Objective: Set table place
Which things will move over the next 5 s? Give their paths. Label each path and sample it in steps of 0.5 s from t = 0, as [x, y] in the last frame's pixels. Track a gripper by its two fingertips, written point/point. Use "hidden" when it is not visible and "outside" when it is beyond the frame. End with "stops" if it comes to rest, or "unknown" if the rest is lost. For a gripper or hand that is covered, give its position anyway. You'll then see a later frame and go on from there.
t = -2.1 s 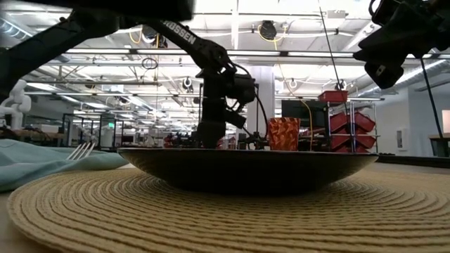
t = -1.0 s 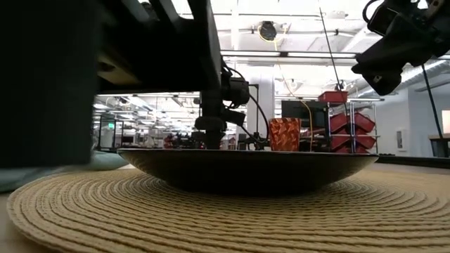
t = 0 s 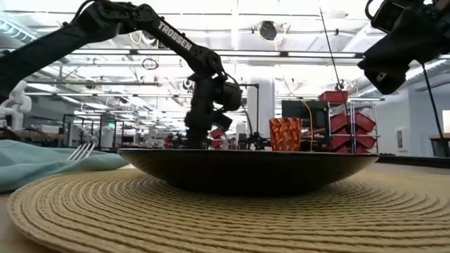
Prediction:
robot's left gripper: [194, 158]/[194, 158] [196, 160]/[196, 160] [203, 156]/[203, 157] [214, 156]/[215, 157] [212, 155]/[213, 156] [216, 148]/[217, 149] [193, 84]/[194, 84] [161, 51]/[162, 51] [143, 23]/[143, 22] [125, 17]/[125, 17] [112, 38]/[113, 38]
robot's right gripper: [363, 59]/[358, 67] [368, 57]/[362, 65] [369, 56]/[363, 65] [369, 56]/[363, 65] [374, 53]/[367, 63] [385, 45]/[377, 55] outside/[328, 6] [260, 51]/[259, 56] [234, 88]/[235, 92] [221, 114]/[222, 116] [222, 137]/[223, 139]

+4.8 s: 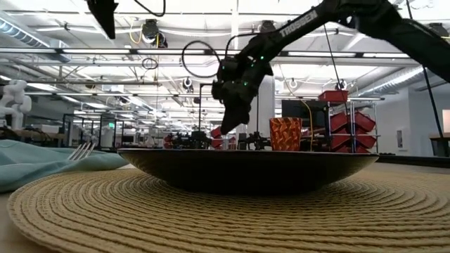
robot's right gripper: [221, 131]/[222, 134] [224, 141]/[226, 142] [229, 140]/[230, 142] [240, 151]/[242, 153] [243, 154]/[245, 156] [242, 152]/[244, 155] [245, 154]/[246, 156] [242, 160]/[243, 162] [244, 161]/[244, 161] [242, 138]/[242, 138] [250, 140]/[250, 140]

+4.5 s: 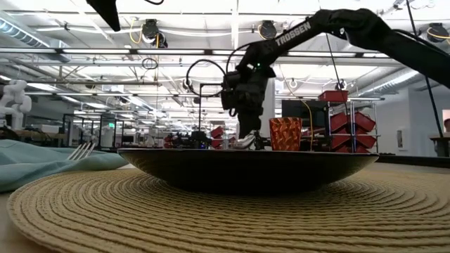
robot's left gripper: [118, 32]/[118, 32] [118, 32]/[118, 32] [117, 63]/[117, 64] [154, 64]/[154, 64] [193, 114]/[194, 114] [222, 130]/[229, 128] [223, 151]/[233, 153] [225, 150]/[234, 151] [225, 151]/[232, 151] [220, 164]/[226, 166] [220, 164]/[226, 165]
robot's right gripper: [241, 139]/[241, 139] [250, 140]/[250, 140] [249, 140]/[249, 141] [249, 114]/[249, 117] [277, 44]/[274, 51] [344, 50]/[337, 59] [376, 53]/[366, 64] [377, 43]/[365, 55] [376, 33]/[363, 46] [377, 29]/[363, 43] [374, 28]/[361, 42]

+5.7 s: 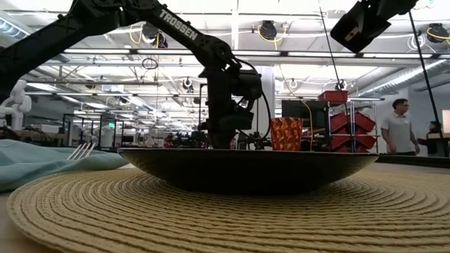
silver spoon: hidden [236, 107] [281, 101] [356, 92] [431, 82] [430, 92] [435, 90] hidden [444, 169] stops
robot's left gripper: [221, 162]/[221, 162] [216, 131]/[216, 131] [246, 75]/[246, 75] [333, 55]/[333, 55] [425, 75]/[425, 75] [411, 88]/[411, 88] [431, 87]/[431, 87] [438, 85]/[441, 82] [437, 88]/[448, 77] [422, 63]/[432, 52] [257, 8]/[261, 4]
robot's right gripper: [380, 21]/[364, 36] [378, 24]/[364, 38] outside/[441, 24] outside outside outside outside outside outside outside outside

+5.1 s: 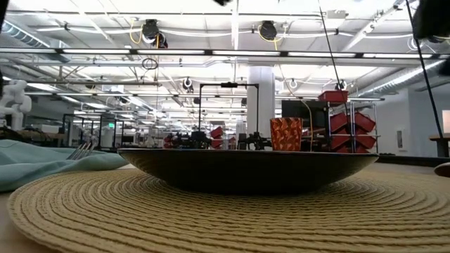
silver spoon: [444, 169] [444, 169] [444, 169] [437, 171] [429, 173] [423, 174] [423, 174] [423, 174] [422, 175] [418, 175] [417, 167]
black plate: [248, 170] [248, 170] [248, 170] [240, 170] [229, 170] [222, 169] [222, 169] [222, 169] [222, 169] [219, 169] [215, 169]
round woven placemat: [238, 209] [238, 209] [238, 209] [232, 209] [225, 208] [221, 208] [221, 208] [221, 208] [221, 208] [219, 207] [217, 206]
light teal cloth napkin: [51, 164] [51, 164] [51, 164] [49, 161] [47, 157] [46, 155] [46, 155] [46, 155] [46, 155] [45, 154] [44, 153]
robot's left gripper: [230, 6]/[234, 2] [169, 10]/[171, 9] outside outside outside outside outside outside stops
robot's right gripper: outside outside outside outside [421, 166]/[443, 177] [428, 142]/outside [402, 143]/[422, 153] [417, 166]/[439, 175] [404, 166]/[424, 174] [386, 164]/[405, 171] [386, 179]/[387, 179]

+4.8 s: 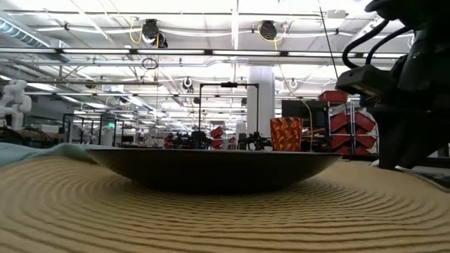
silver spoon: [415, 174] [421, 156] [428, 139] [444, 135] hidden hidden [441, 162] [441, 162] [441, 162] [441, 162] hidden
robot's left gripper: outside outside outside [112, 4]/[111, 3] [112, 10]/[110, 9] [115, 8]/[114, 7] [115, 9]/[114, 7] [116, 8]/[115, 6] [120, 5]/[119, 4] stops
robot's right gripper: [386, 178]/[394, 181] [387, 178]/[387, 178] [418, 145]/[418, 145] outside outside outside outside [447, 158]/outside [418, 154]/[430, 152] [400, 154]/[411, 153] [427, 172]/[440, 171]

